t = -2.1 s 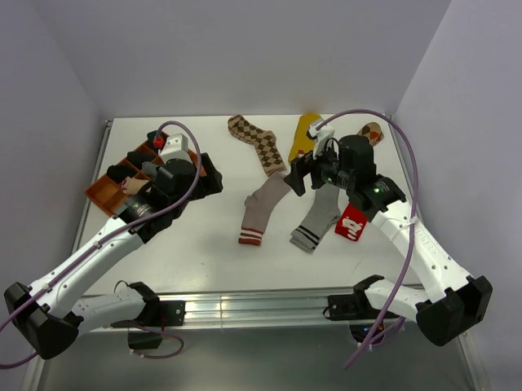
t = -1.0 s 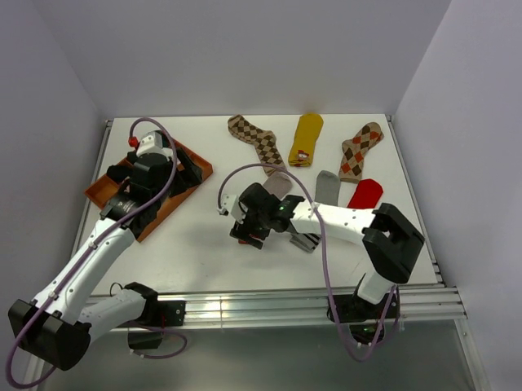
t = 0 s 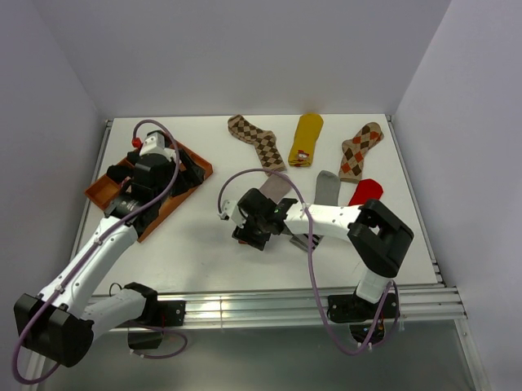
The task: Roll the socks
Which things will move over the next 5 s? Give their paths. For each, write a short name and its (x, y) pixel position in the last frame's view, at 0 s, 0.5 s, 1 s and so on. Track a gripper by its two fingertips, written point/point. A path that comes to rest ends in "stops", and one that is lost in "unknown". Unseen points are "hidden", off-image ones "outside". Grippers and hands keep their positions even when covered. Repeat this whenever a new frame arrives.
robot's left gripper: (181, 180)/(203, 170) (183, 179)/(204, 170) (196, 184)/(213, 176) (229, 200)/(244, 197) (247, 221)/(262, 225) (253, 231)/(266, 236) (254, 234)/(262, 236) (261, 233)/(261, 233) (261, 235)/(261, 235) (254, 241)/(254, 241) (253, 244)/(253, 244)
robot's right gripper: (252, 245)/(257, 230) (253, 243)/(254, 240) (261, 234)/(261, 233) (270, 243)/(270, 243) (271, 242)/(271, 242) (270, 239)/(270, 239) (270, 239)/(270, 239) (271, 237)/(272, 236) (282, 209)/(289, 204) (277, 245)/(279, 231) (265, 256)/(264, 243)

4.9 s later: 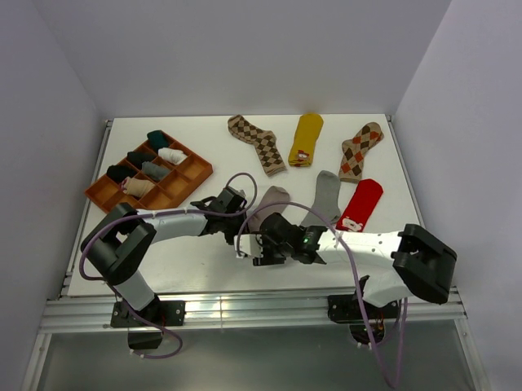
robot's left gripper: (254, 244)/(254, 244) (253, 245)/(253, 245) (252, 244)/(254, 243) (243, 234)/(251, 231) (237, 225)/(248, 223) (251, 223)/(262, 225) (259, 232)/(267, 235) (263, 237)/(264, 237) (263, 238)/(264, 238) (259, 241)/(259, 241) (258, 245)/(259, 245)
robot's right gripper: (265, 256)/(264, 242) (262, 254)/(261, 243) (261, 249)/(261, 246) (264, 236)/(264, 234) (268, 241)/(268, 240) (268, 240)/(269, 240) (270, 238)/(271, 238) (271, 238)/(273, 237) (280, 222)/(284, 217) (277, 237)/(279, 224) (266, 252)/(266, 238)

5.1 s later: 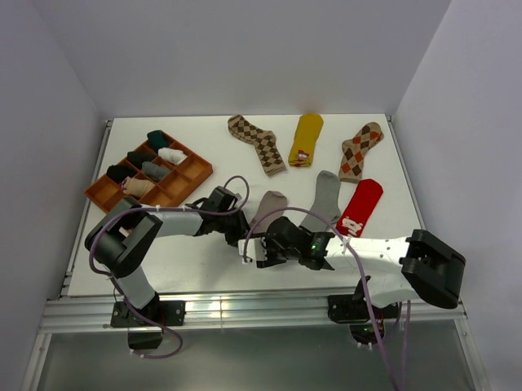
taupe sock with red-striped cuff: (266, 219) (266, 220) (265, 221) (266, 225) (268, 225) (272, 224) (274, 223) (276, 223) (276, 223) (275, 224) (271, 228)
robot's left gripper: (258, 245)/(259, 245) (258, 247)/(259, 246) (254, 246)/(257, 244) (243, 242)/(251, 237) (236, 227)/(248, 227) (253, 226)/(263, 229) (263, 232)/(272, 236) (266, 234)/(272, 237) (272, 236)/(272, 236) (269, 237)/(270, 237) (262, 245)/(263, 244)
robot's right gripper: (266, 252)/(265, 238) (267, 248)/(266, 240) (265, 245)/(264, 242) (268, 245)/(268, 243) (268, 243)/(268, 242) (271, 240)/(272, 240) (273, 240)/(274, 239) (275, 241)/(276, 240) (277, 240)/(280, 238) (283, 223)/(286, 221) (281, 211)/(285, 209)

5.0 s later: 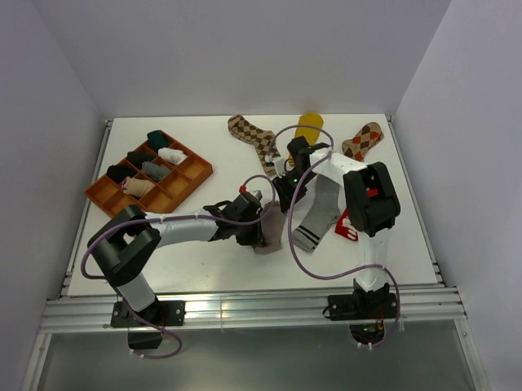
robot's left gripper: (263, 244)/(264, 244) (262, 248)/(263, 248) (262, 249)/(263, 248) (264, 249)/(265, 248) (264, 249)/(265, 248) (263, 249)/(265, 248) (259, 246)/(266, 241) (252, 224)/(264, 219) (264, 225)/(267, 224) (258, 220)/(258, 220) (252, 221)/(252, 221)
robot's right gripper: (282, 211)/(286, 209) (273, 207)/(276, 204) (286, 207)/(292, 198) (277, 251)/(277, 234) (269, 258)/(266, 239) (269, 253)/(268, 248) (272, 249)/(272, 245) (274, 249)/(273, 245) (274, 248)/(274, 245) (273, 245)/(272, 242) (272, 243)/(271, 241)

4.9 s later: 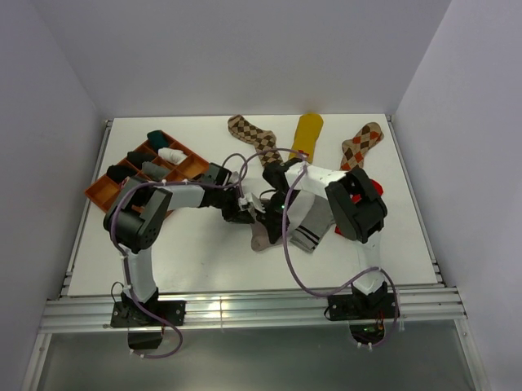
robot's left gripper: (253, 221)/(253, 221) (241, 221)/(249, 216) (243, 226)/(251, 224) (258, 229)/(267, 232) (262, 238)/(270, 241) (268, 240)/(268, 240) (271, 238)/(271, 238) (272, 240)/(272, 240) (266, 239)/(266, 239) stops
robot's right gripper: (272, 243)/(271, 241) (274, 246)/(274, 244) (274, 246)/(274, 244) (274, 245)/(274, 244) (274, 245)/(275, 243) (275, 244)/(277, 242) (281, 230)/(284, 224) (293, 215)/(298, 208) (290, 233)/(293, 217) (277, 244)/(276, 226) (277, 243)/(277, 238)

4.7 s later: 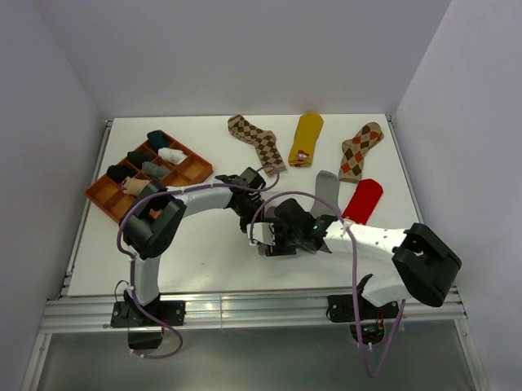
taupe sock with red-striped cuff: (270, 231) (270, 231) (270, 231) (269, 231) (263, 222) (261, 223) (266, 230) (270, 233) (273, 233) stops
robot's left gripper: (267, 241)/(267, 241) (261, 237)/(266, 235) (256, 214)/(268, 211) (266, 220)/(270, 219) (257, 213)/(257, 213) (250, 212)/(250, 212) (243, 212)/(247, 209) (237, 212)/(244, 210) (258, 225)/(267, 228) (264, 233)/(273, 237) (275, 234)/(275, 234)
robot's right gripper: (277, 247)/(276, 229) (277, 242)/(277, 238) (276, 241)/(276, 237) (276, 241)/(275, 237) (273, 234)/(273, 231) (267, 235)/(266, 232) (270, 242)/(270, 240) (276, 245)/(276, 244) (277, 243)/(277, 242) (278, 242)/(279, 241) (280, 241)/(281, 239)

